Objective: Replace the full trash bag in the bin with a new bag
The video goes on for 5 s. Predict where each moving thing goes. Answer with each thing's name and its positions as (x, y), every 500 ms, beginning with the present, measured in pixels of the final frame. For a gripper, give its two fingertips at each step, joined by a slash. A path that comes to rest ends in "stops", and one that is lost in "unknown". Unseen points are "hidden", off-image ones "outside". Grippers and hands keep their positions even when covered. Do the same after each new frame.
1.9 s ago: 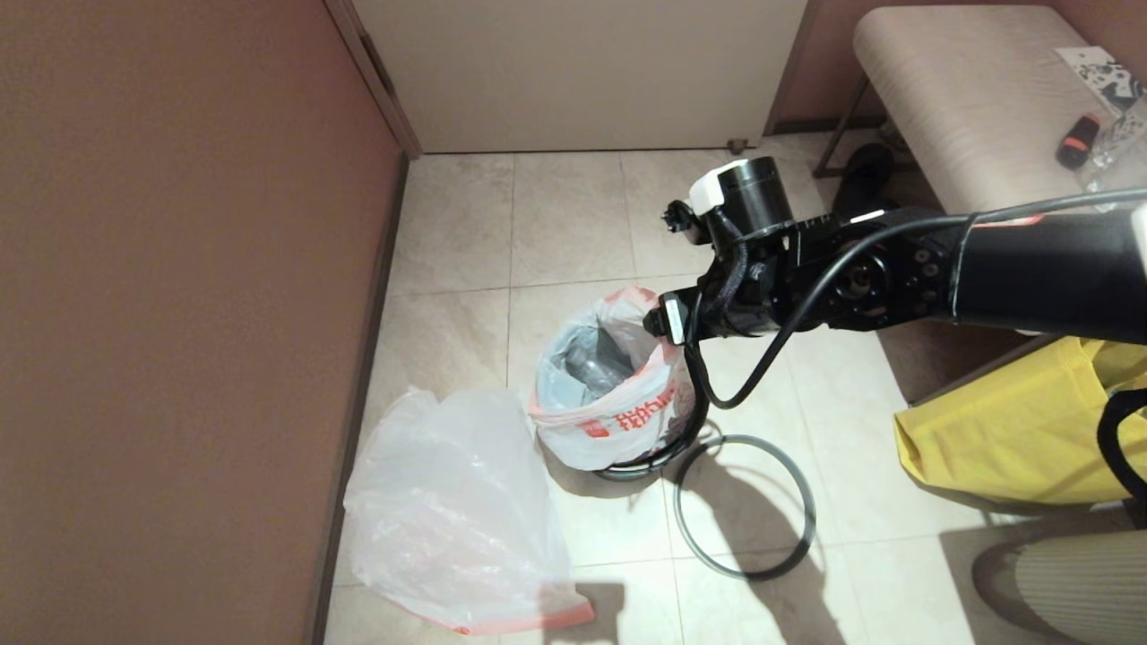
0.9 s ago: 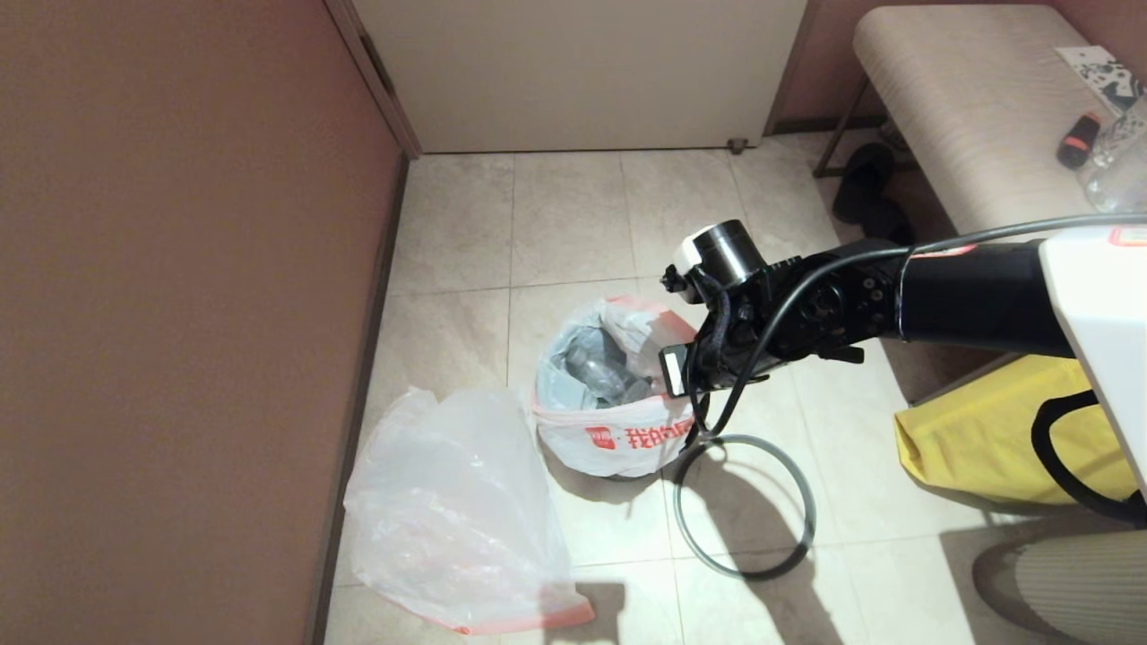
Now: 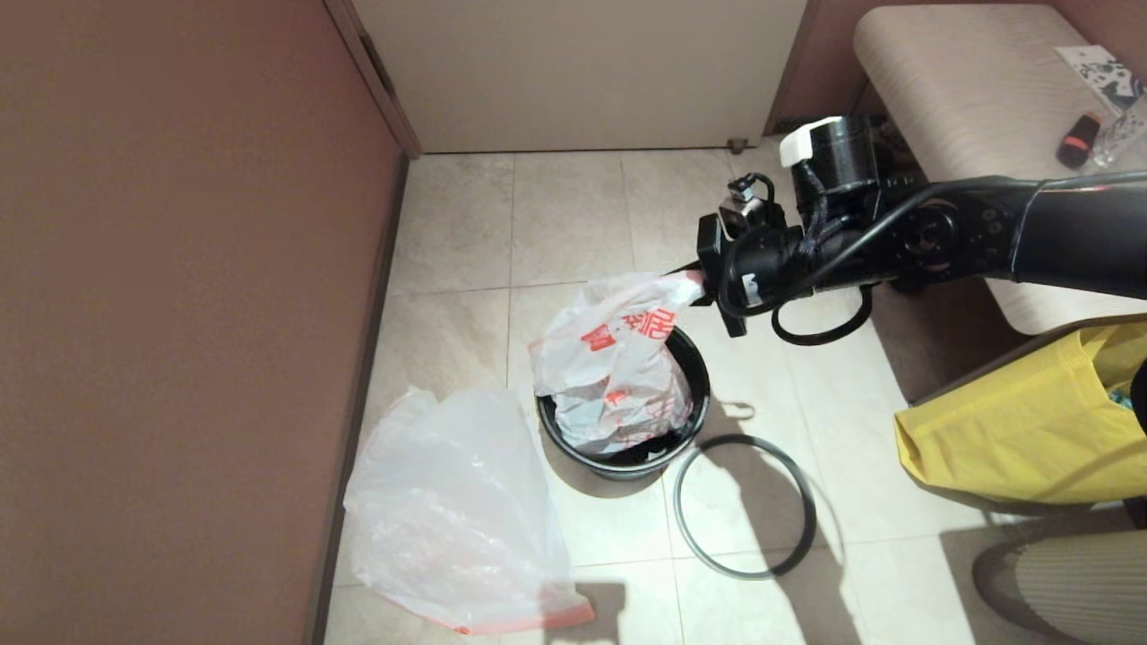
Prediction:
white plastic bag with red print: (615, 358) (613, 328) (644, 268) (771, 209) (915, 213) (819, 301) (789, 355) (801, 352) (813, 348) (823, 346) (823, 346)
robot's right gripper: (634, 292)/(635, 293) (625, 222)/(626, 224) (667, 115)/(667, 118) outside (998, 24)/(999, 27) (896, 214)/(897, 215) (882, 293)/(883, 293) (915, 266)/(944, 271) (929, 270)/(1002, 285) (1001, 325)/(1067, 341) (1032, 386)/(1035, 387)

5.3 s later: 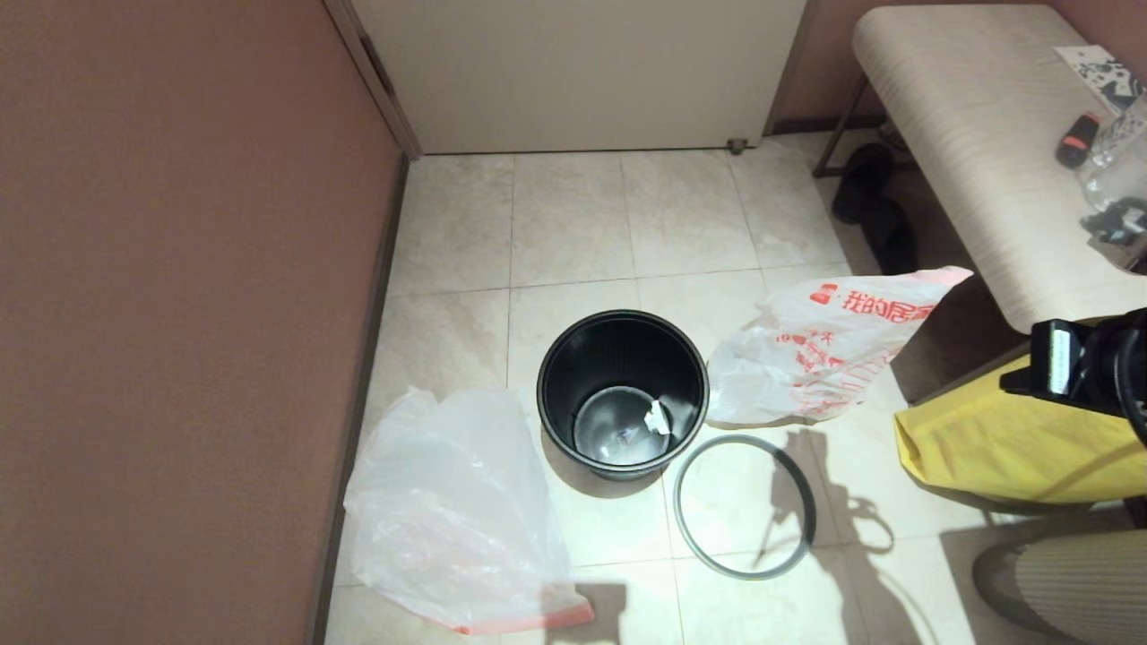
robot's left gripper: outside outside outside outside (74, 610)/(77, 611) (287, 494)/(289, 495) (418, 506)/(425, 507) (431, 499)/(480, 495) (417, 497)/(471, 475) (443, 475)/(497, 444) (444, 454)/(497, 423)
robot's right gripper: (1001, 379)/(1004, 379) (927, 390)/(929, 391) (943, 466)/(945, 467) (981, 510)/(983, 511) (1004, 514)/(1006, 515) (999, 530)/(1001, 531) (963, 522)/(965, 523) (923, 514)/(924, 514) (900, 514)/(901, 515) (896, 523)/(898, 524) (894, 526)/(896, 527)

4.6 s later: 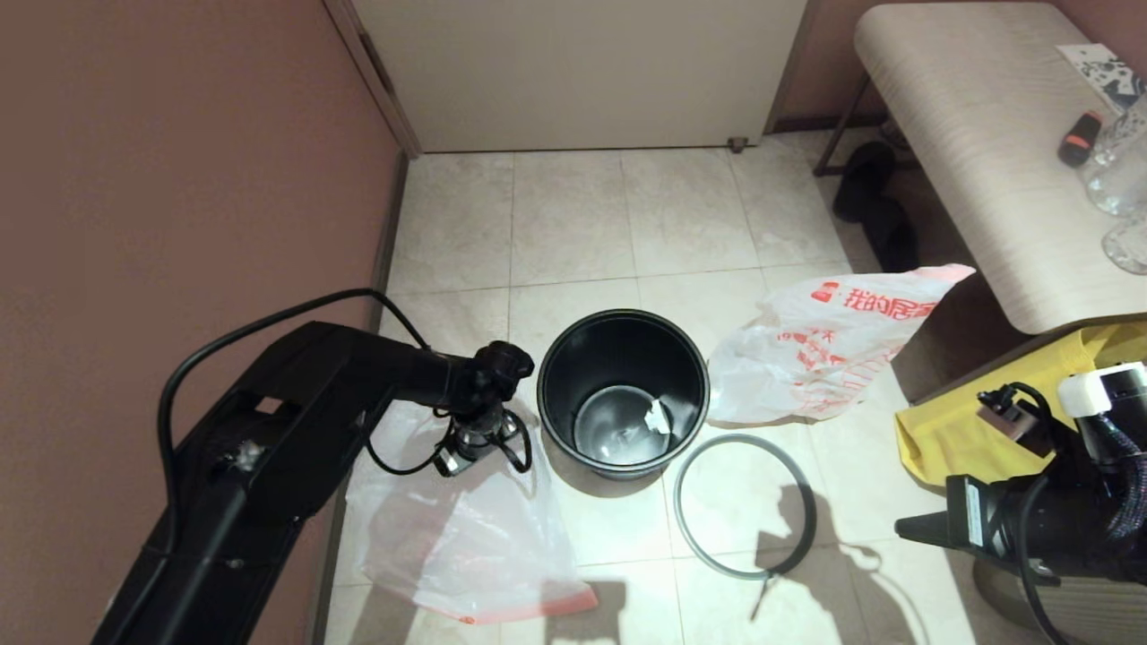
translucent trash bag with red drawstring: (462, 505) (464, 509) (460, 517) (462, 508) (457, 473) (461, 412) (438, 357) (465, 329) (537, 297) (593, 266) (581, 243)
robot's left gripper: (450, 470)/(504, 437) (438, 457)/(491, 427) (445, 467)/(479, 450) (458, 459)/(459, 459) (451, 440)/(452, 440) (425, 403)/(427, 403) (347, 335)/(350, 334) (431, 236)/(433, 235) (527, 222)/(528, 221) (561, 228)/(562, 226) (540, 187)/(541, 185)
robot's right gripper: (896, 525)/(898, 525) (892, 526)/(894, 527) (879, 519)/(881, 520) (889, 519)/(891, 519) (911, 530)/(912, 531) (932, 512)/(934, 513) (947, 455)/(949, 456) (841, 428)/(842, 429) (764, 415)/(766, 416) (743, 422)/(745, 423) (702, 445)/(703, 445)

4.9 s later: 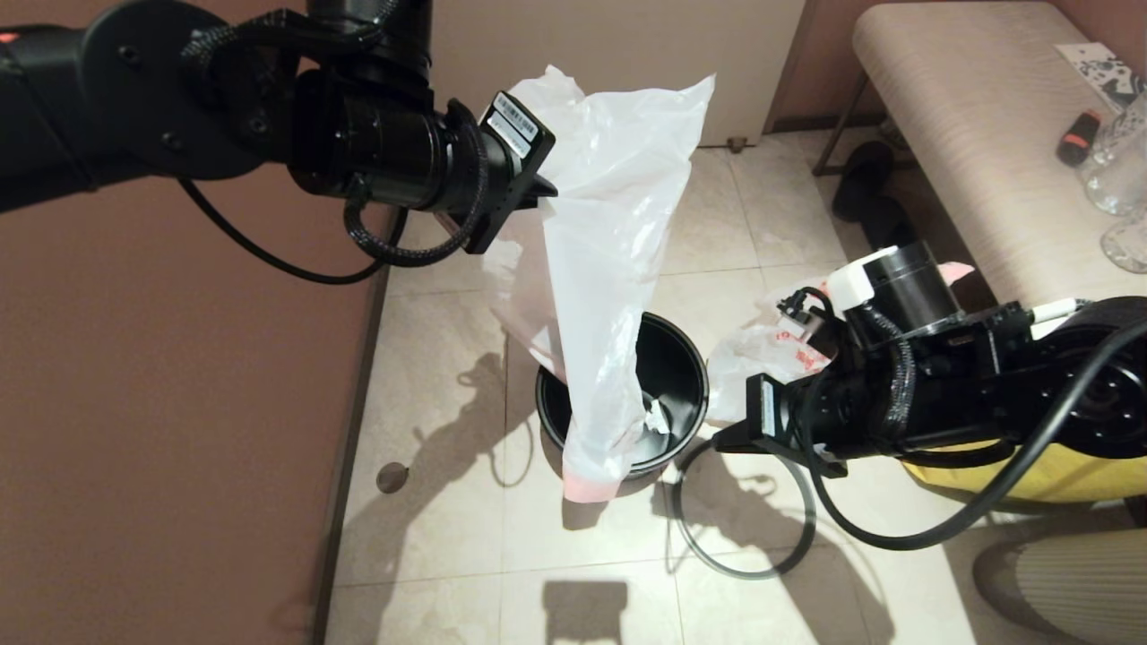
translucent trash bag with red drawstring: (591, 251) (553, 220) (526, 201) (528, 209) (524, 198) (521, 187) (517, 184) (513, 203) (509, 223) (507, 239) (498, 228)
robot's left gripper: (547, 195)/(548, 193) (503, 155)/(504, 153) (497, 156)/(498, 154) (490, 149)/(491, 148) (486, 143)/(487, 142) (485, 145)/(486, 144) (484, 142)/(485, 141) (491, 152)/(492, 150) (497, 176)/(498, 174) (492, 177)/(493, 176) (483, 167)/(484, 165)
robot's right gripper: (713, 440)/(715, 441) (675, 424)/(677, 424) (641, 441)/(664, 436) (575, 476)/(637, 455) (561, 469)/(632, 437) (554, 393)/(631, 374) (591, 368)/(669, 353) (615, 356)/(693, 342) (625, 332)/(706, 320) (648, 342)/(728, 328) (665, 341)/(743, 324)

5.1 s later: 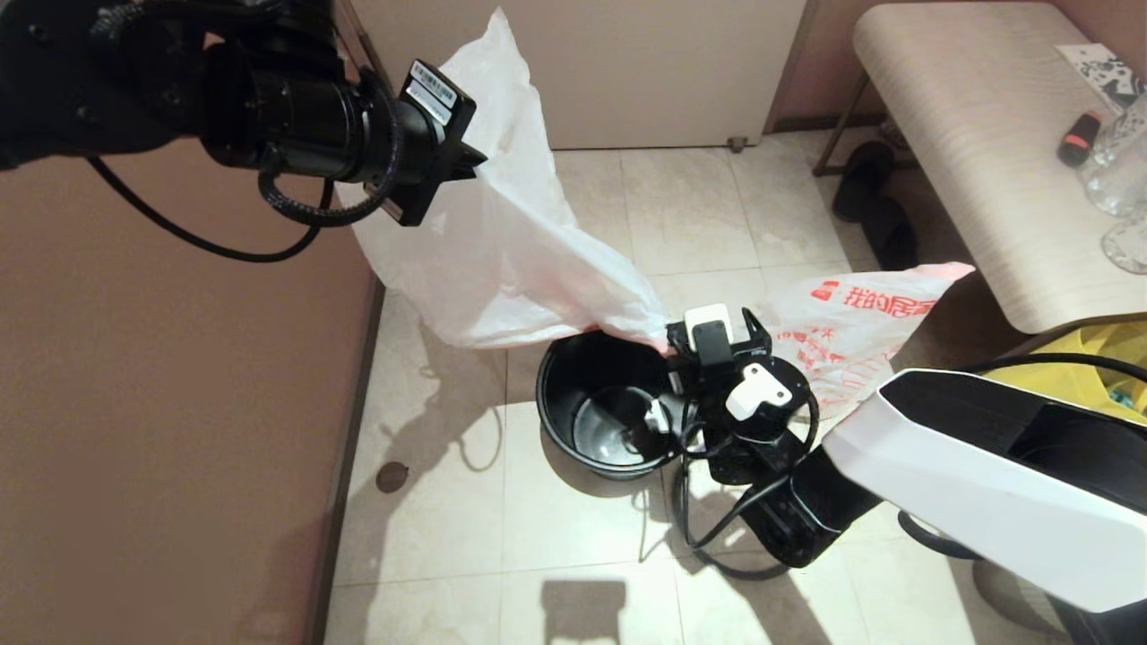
translucent trash bag with red drawstring: (495, 222) (493, 229) (492, 265) (494, 287) (498, 287) (544, 323) (645, 380) (682, 373) (775, 391) (791, 384) (749, 349)
robot's left gripper: (481, 165)/(482, 164) (482, 177)/(482, 176) (488, 204)/(489, 202) (488, 221)/(490, 220) (513, 235)/(514, 234) (520, 242)/(528, 231) (488, 320)/(546, 282) (420, 402)/(506, 366) (391, 445)/(488, 413) (425, 429)/(511, 398) (439, 458)/(522, 429)
robot's right gripper: (666, 328)/(745, 313) (639, 300)/(723, 287) (637, 270)/(721, 260) (678, 254)/(685, 254) (700, 256)/(702, 256) (766, 271)/(768, 271) (813, 281)/(816, 281) (872, 280)/(875, 279) (983, 258)/(986, 257) (911, 217)/(914, 216) (825, 175)/(828, 174)

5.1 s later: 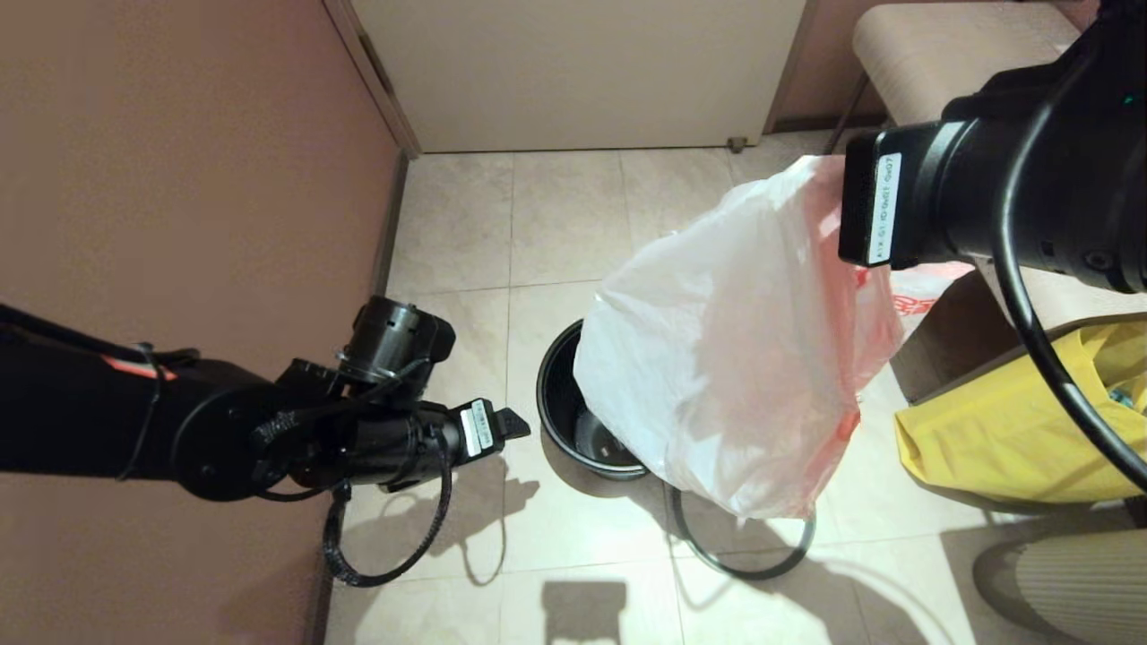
translucent trash bag with red drawstring: (744, 344) (697, 371) (682, 382) (684, 385) (680, 390) (673, 408) (674, 413) (677, 416) (676, 419) (668, 422) (661, 429)
robot's left gripper: (440, 460)/(523, 431) (439, 452)/(517, 419) (456, 377)/(519, 335) (515, 307)/(548, 281) (597, 292)/(598, 291) (603, 370)/(603, 370) (585, 364)/(586, 364) (579, 330)/(579, 329) (597, 289)/(597, 289) (603, 308)/(603, 307) (616, 313)/(617, 313)
robot's right gripper: (822, 168)/(825, 167) (766, 263)/(768, 262) (804, 297)/(806, 296) (785, 308)/(787, 308) (769, 324)/(771, 323) (767, 334)/(769, 333) (749, 346)/(751, 346) (758, 363)/(760, 363) (757, 375)/(758, 375) (745, 394)/(747, 394) (726, 425)/(728, 425)

